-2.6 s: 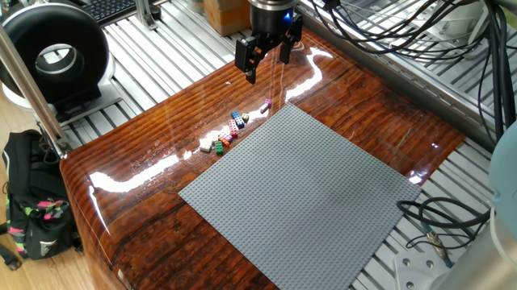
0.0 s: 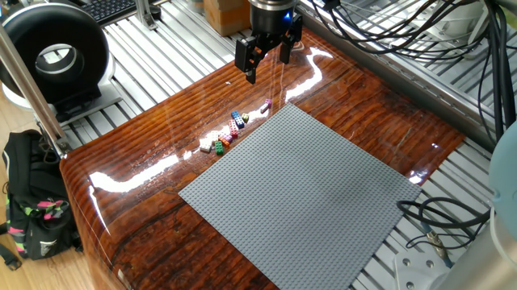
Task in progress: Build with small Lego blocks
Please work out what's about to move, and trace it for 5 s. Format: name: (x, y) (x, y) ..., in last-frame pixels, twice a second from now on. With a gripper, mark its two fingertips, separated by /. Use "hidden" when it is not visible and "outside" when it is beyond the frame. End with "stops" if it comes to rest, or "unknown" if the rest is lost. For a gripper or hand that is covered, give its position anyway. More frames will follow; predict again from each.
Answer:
gripper: (251, 82)/(282, 65) (251, 82)/(282, 65) (251, 82)/(282, 65) (266, 79)/(266, 78) (260, 77)/(261, 77) (258, 78)/(259, 77) (257, 78)/(257, 77) (250, 76)/(250, 75) (246, 79)/(246, 79) (245, 87)/(246, 87) (240, 91)/(240, 90)

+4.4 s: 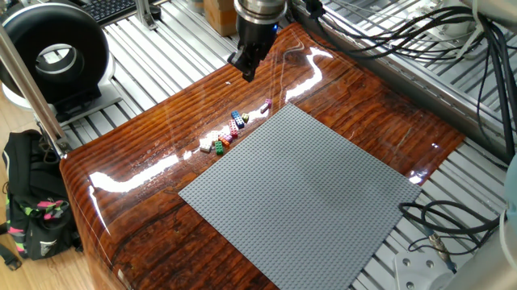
gripper: (246, 81)/(247, 80) (244, 88)/(245, 87) (239, 91)/(240, 91) (237, 92)/(238, 91) (239, 98)/(240, 97) (246, 101)/(246, 101) (260, 110)/(260, 110) (250, 115)/(252, 112) (222, 120)/(226, 116) (207, 125)/(214, 118) (193, 133)/(201, 126)

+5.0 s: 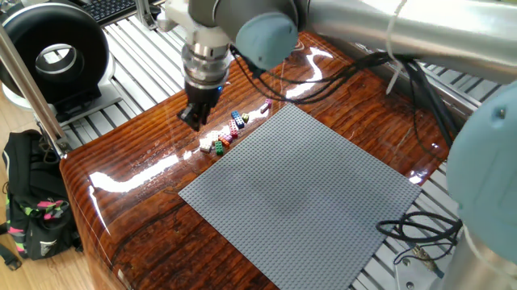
gripper: (192, 135)/(200, 128) (195, 142)/(203, 134) (197, 145)/(205, 136) (200, 149)/(208, 141) (199, 151)/(207, 142) (201, 150)/(208, 141) (201, 152)/(208, 143) (199, 148)/(206, 139) (200, 151)/(208, 141) stops

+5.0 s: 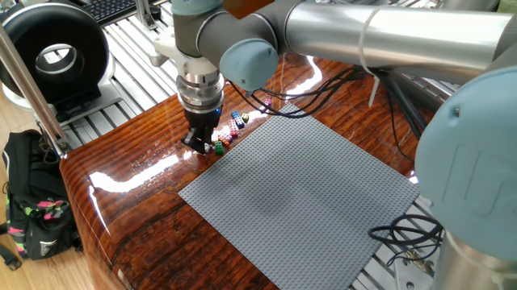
small white Lego brick: (206, 147) (206, 147) (206, 147) (206, 147) (207, 147) (207, 147) (227, 138) (241, 143) (241, 143) (249, 151) (242, 148)
gripper: (200, 153)/(208, 144) (200, 153)/(207, 145) (200, 154)/(207, 145) (201, 154)/(207, 145) (201, 153)/(206, 146) (202, 151)/(206, 147) (213, 141)/(214, 140) (235, 143)/(235, 143) (245, 149)/(246, 149) (248, 153)/(248, 153) (242, 151)/(242, 151)

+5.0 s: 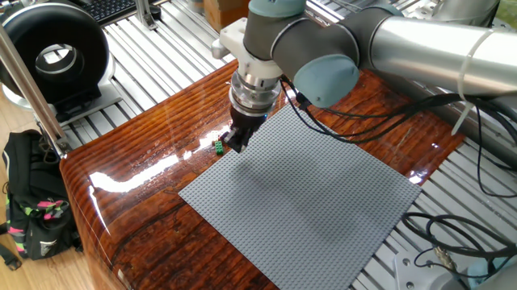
small white Lego brick: (242, 148) (242, 148) (244, 148) (250, 146) (250, 146) (250, 146) (250, 146) (254, 151) stops
gripper: (239, 150)/(240, 149) (245, 146)/(246, 146) (253, 148)/(253, 148) (259, 151)/(259, 151) (255, 151)/(256, 151) stops

